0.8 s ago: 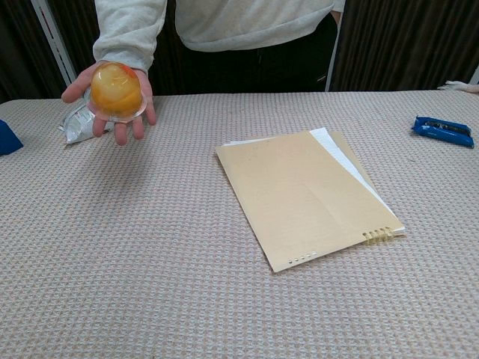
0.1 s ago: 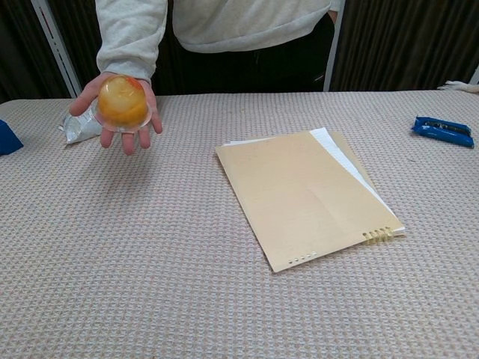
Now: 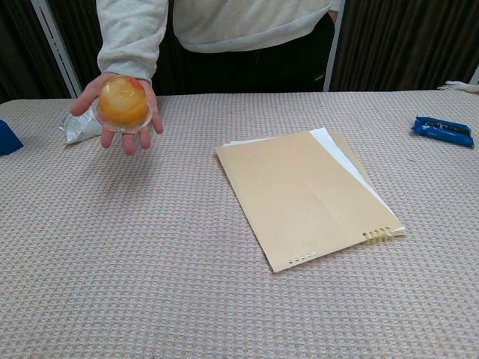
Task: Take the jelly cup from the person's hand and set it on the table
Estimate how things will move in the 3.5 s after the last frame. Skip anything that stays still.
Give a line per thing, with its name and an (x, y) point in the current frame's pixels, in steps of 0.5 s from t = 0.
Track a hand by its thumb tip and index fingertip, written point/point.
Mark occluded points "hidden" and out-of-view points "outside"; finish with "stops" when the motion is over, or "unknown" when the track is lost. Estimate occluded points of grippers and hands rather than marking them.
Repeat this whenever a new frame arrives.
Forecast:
orange jelly cup: (123, 103) (123, 102) (122, 100) (122, 98) (128, 90) (112, 127) (90, 215) (100, 250)
human hand: (74, 113)/(106, 146) (76, 114)/(106, 145) (74, 114)/(104, 143) (74, 115)/(105, 142) (81, 117)/(111, 143) (85, 113)/(115, 139) (85, 108)/(115, 134) (85, 103)/(114, 129)
five-fingered robot hand: outside (20, 123)/(55, 49) (85, 118)/(108, 67) (127, 115)/(141, 78) (133, 107)/(146, 71) (109, 148)/(134, 106) (81, 237)/(117, 189) (53, 249)/(97, 174)

